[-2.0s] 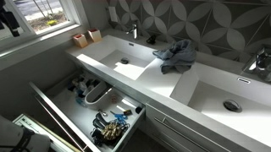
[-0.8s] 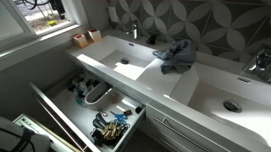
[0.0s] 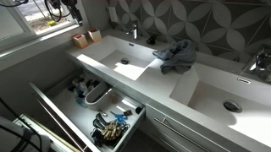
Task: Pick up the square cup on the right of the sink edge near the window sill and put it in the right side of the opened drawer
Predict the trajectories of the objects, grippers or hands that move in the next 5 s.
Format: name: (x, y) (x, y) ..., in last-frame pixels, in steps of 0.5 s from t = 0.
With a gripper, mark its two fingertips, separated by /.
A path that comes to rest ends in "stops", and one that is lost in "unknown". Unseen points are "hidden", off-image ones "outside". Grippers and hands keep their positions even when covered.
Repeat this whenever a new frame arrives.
square cream cup with red interior: (95, 35) (95, 35) (95, 35) (95, 36) (95, 36) (95, 36) (94, 34) (95, 32) (94, 36) (92, 43) (95, 49)
gripper: (81, 25)/(75, 19) (82, 26)/(76, 19) (90, 28)/(84, 22) (96, 31)/(89, 25) (98, 34)/(93, 29) (97, 34)/(95, 32) (95, 33)/(95, 33) (96, 29)/(96, 29) (94, 36)/(94, 36) (91, 46)/(91, 46) (92, 48)/(92, 47)

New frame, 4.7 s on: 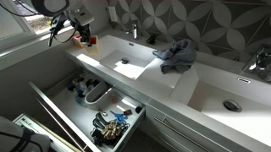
square cream cup with red interior: (92, 45) (97, 52) (98, 66) (94, 80) (99, 89) (105, 99) (108, 105) (111, 105) (114, 105) (116, 105) (117, 105)
gripper: (90, 46)/(90, 46) (95, 52)/(95, 52) (94, 66)/(94, 66) (88, 81)/(88, 80) (93, 88)/(94, 87) (100, 99)/(100, 99) (103, 106)/(103, 106) (105, 105)/(105, 105) (110, 106)/(111, 105) (112, 105)/(112, 105) (111, 107)/(115, 103)

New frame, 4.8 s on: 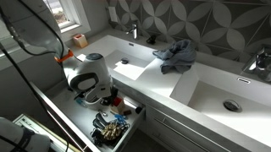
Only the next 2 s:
gripper: (112, 105)/(113, 104) (108, 109)/(113, 101) (111, 112)/(114, 99) (111, 110)/(108, 98) (102, 109)/(93, 98)

